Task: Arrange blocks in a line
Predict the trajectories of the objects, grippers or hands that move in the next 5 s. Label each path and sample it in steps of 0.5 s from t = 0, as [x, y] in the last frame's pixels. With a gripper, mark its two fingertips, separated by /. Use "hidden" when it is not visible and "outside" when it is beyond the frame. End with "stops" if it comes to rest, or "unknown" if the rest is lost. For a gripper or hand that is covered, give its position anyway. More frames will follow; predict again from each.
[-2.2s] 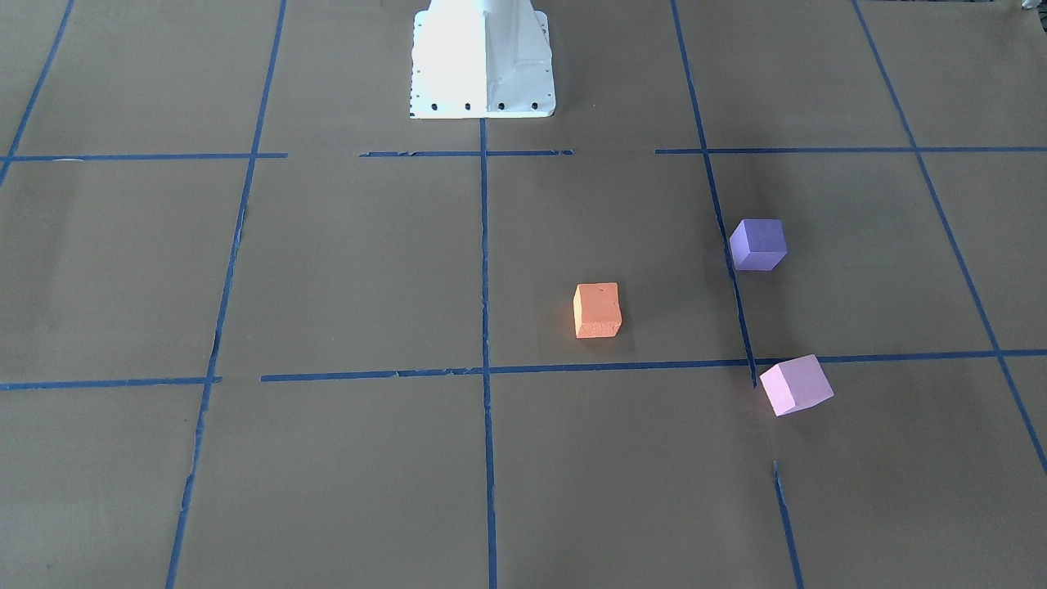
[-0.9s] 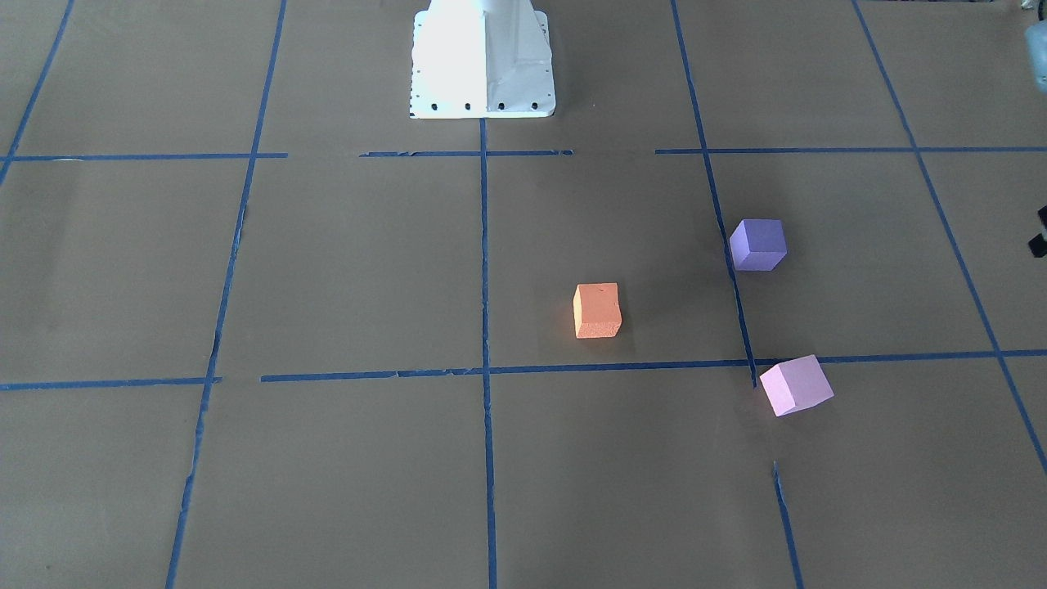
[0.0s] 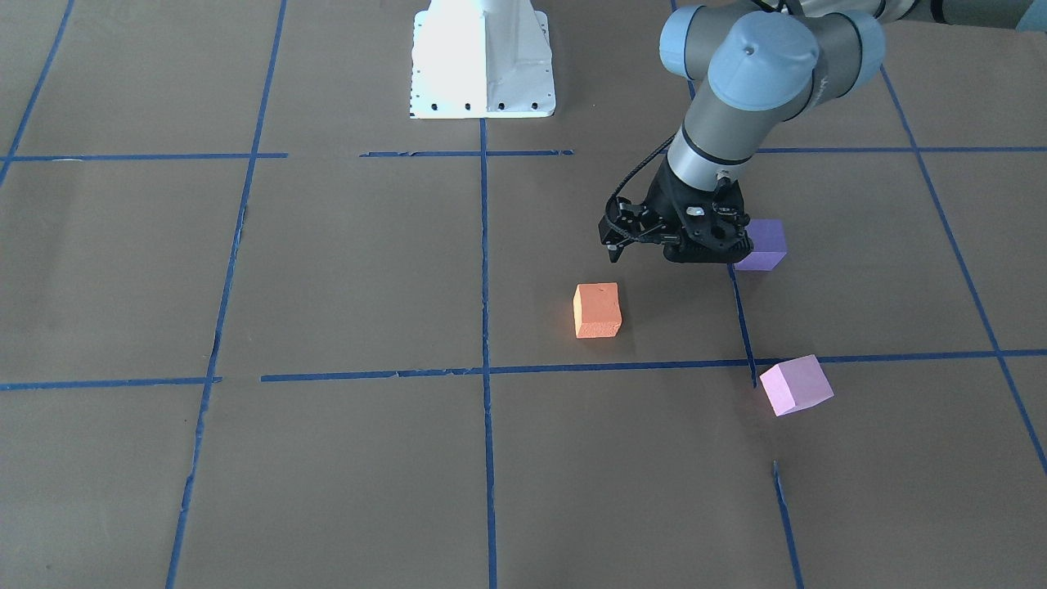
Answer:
orange block: [597, 311] [597, 311] [597, 311] [597, 311] [597, 311] [597, 311] [596, 311] [612, 305] [689, 279] [732, 278] [751, 293]
black robot gripper: [613, 260]/[684, 257] [579, 283]/[640, 282] [575, 302]/[634, 302] [573, 316]/[631, 316] [571, 316]/[628, 316] [569, 316]/[627, 316] [570, 314]/[623, 314] [588, 306]/[638, 306] [665, 278]/[718, 276] [709, 276]/[762, 273] [730, 293]/[781, 289]

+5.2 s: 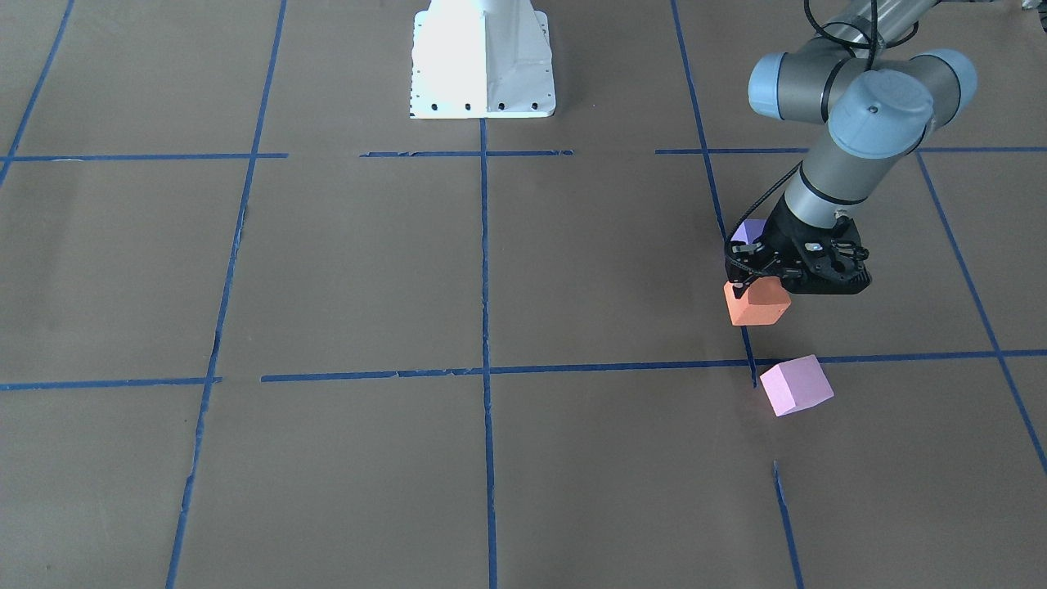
orange block: [757, 298] [765, 305] [774, 313] stops
black robot gripper: [736, 298]/[787, 294] [745, 305]/[795, 303] [754, 313]/[803, 311] [760, 317]/[811, 315] [766, 319]/[820, 317] [772, 321]/[829, 318] [838, 311]/[897, 308] [949, 292]/[1008, 289] outside outside outside

